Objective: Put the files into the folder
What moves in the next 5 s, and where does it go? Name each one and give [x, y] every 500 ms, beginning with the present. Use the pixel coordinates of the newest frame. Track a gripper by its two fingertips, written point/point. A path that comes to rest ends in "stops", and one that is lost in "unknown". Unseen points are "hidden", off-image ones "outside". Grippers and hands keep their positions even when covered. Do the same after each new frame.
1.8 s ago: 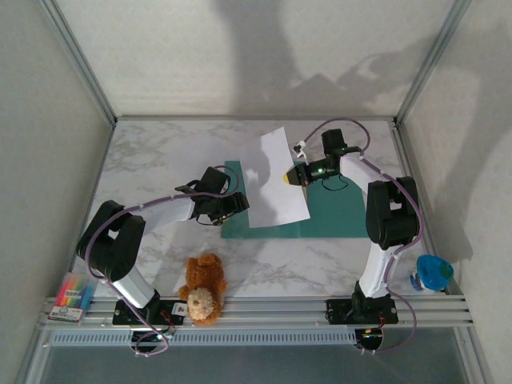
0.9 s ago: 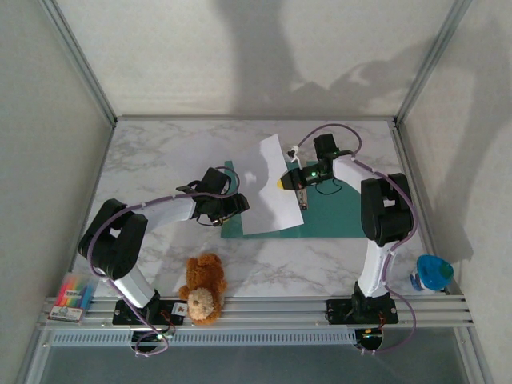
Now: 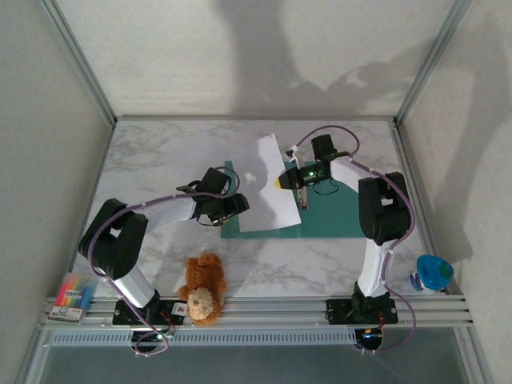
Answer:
robot's right gripper: [276, 186]/[276, 186] [279, 190]/[281, 190] [278, 187]/[282, 188] [278, 178]/[282, 179] [276, 172]/[279, 173] [277, 170]/[277, 170] [281, 167]/[281, 167] [281, 169]/[281, 169] stops

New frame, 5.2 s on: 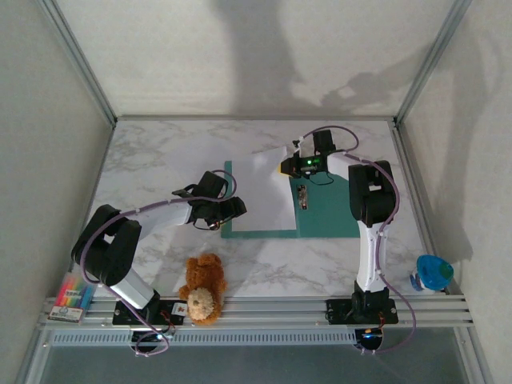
robot's left gripper: [225, 221]/[242, 212] [225, 221]/[242, 212] [224, 222]/[241, 213] [224, 222]/[241, 213] [224, 222]/[241, 213] [224, 222]/[241, 213] [224, 220]/[241, 211] [224, 220]/[241, 211] [226, 199]/[245, 192] [251, 184]/[269, 181] [260, 189]/[278, 187]
robot's right gripper: [278, 171]/[278, 171] [276, 170]/[276, 170] [275, 167]/[275, 167] [273, 173]/[273, 173] [270, 174]/[270, 174] [270, 177]/[270, 177] [269, 176]/[269, 176] [267, 176]/[271, 178] [291, 164]/[299, 168] [306, 190]/[316, 196] [310, 203]/[320, 210]

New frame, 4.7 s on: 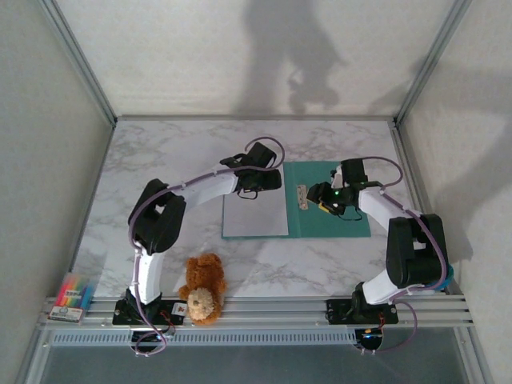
white paper sheets: [255, 198] [255, 198] [255, 198] [254, 198] [252, 198] [251, 200] [250, 202] [250, 202] [250, 202] [247, 200] [245, 198]
robot's left gripper: [257, 185]/[276, 182] [261, 194]/[279, 192] [262, 194]/[280, 192] [254, 196]/[272, 195] [253, 197]/[272, 196] [251, 200]/[270, 199] [246, 202]/[265, 201] [244, 203]/[263, 202] [244, 202]/[263, 201] [246, 190]/[266, 188] [247, 187]/[267, 185]
robot's right gripper: [308, 198]/[319, 205] [312, 209]/[322, 216] [315, 215]/[324, 223] [313, 215]/[323, 222] [312, 212]/[320, 219] [311, 211]/[319, 218] [312, 213]/[321, 220] [312, 214]/[321, 220] [312, 214]/[321, 220] [309, 216]/[318, 223] [301, 215]/[311, 221]

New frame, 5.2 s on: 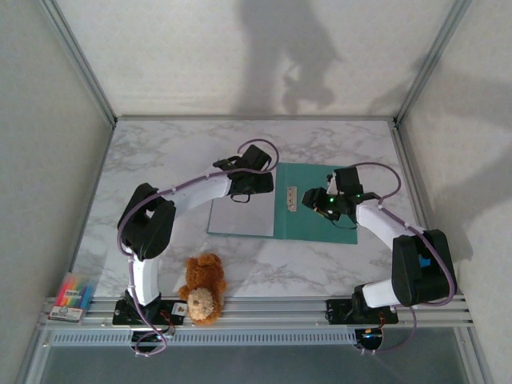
robot's left gripper: [247, 187]/[267, 184] [278, 190]/[298, 191] [284, 204]/[295, 205] [287, 207]/[292, 207] [287, 208]/[290, 209] [283, 209]/[289, 209] stops
robot's right gripper: [304, 202]/[315, 208] [315, 195]/[324, 203] [316, 197]/[324, 203] [316, 198]/[323, 204] [315, 199]/[321, 205] [310, 197]/[316, 203] stops

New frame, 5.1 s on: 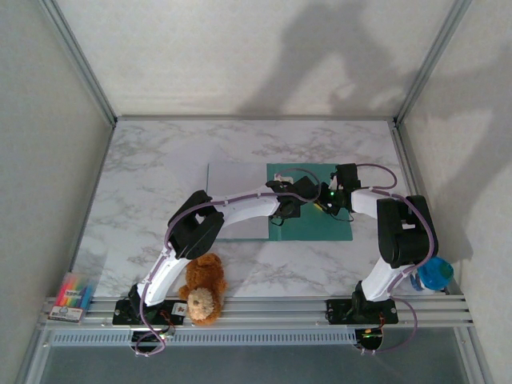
robot's left gripper: [282, 209]/[285, 209] [281, 209]/[285, 209] [281, 210]/[284, 210] [282, 209]/[284, 209] [282, 207]/[285, 206] [280, 200]/[283, 200] [273, 199]/[277, 199] [274, 205]/[276, 205] [282, 185]/[284, 185] [285, 177]/[290, 177] [271, 163]/[282, 163]

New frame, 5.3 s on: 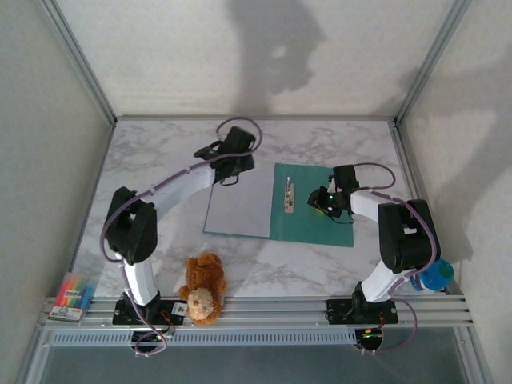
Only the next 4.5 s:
robot's left gripper: [235, 161]/[247, 158] [205, 200]/[214, 194] [201, 207]/[210, 200] [175, 211]/[186, 205] [153, 217]/[166, 210] [139, 195]/[162, 178] [138, 195]/[160, 178] [147, 203]/[168, 187] [145, 200]/[165, 186] [142, 198]/[161, 185]
robot's right gripper: [310, 203]/[317, 207] [313, 201]/[320, 205] [313, 200]/[320, 204] [314, 200]/[321, 204] [316, 195]/[324, 200] [288, 169]/[299, 176] [227, 173]/[241, 177] [200, 179]/[212, 182] [198, 185]/[210, 188] [196, 185]/[207, 188]

